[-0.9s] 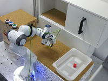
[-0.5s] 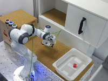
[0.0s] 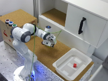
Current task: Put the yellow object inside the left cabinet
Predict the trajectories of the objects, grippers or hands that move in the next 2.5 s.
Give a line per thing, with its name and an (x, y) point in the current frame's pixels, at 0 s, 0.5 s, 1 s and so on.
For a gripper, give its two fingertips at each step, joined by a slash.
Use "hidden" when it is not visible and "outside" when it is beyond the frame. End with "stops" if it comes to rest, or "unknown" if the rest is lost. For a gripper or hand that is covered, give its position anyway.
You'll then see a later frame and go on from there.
yellow toy banana: (49, 46) (49, 46) (49, 43) (48, 35) (49, 28) (49, 22)
gripper: (53, 45)/(48, 43) (52, 45)/(48, 43) (52, 42)/(50, 41) (50, 36)/(48, 35) (50, 28)/(48, 27) (51, 20)/(49, 19)

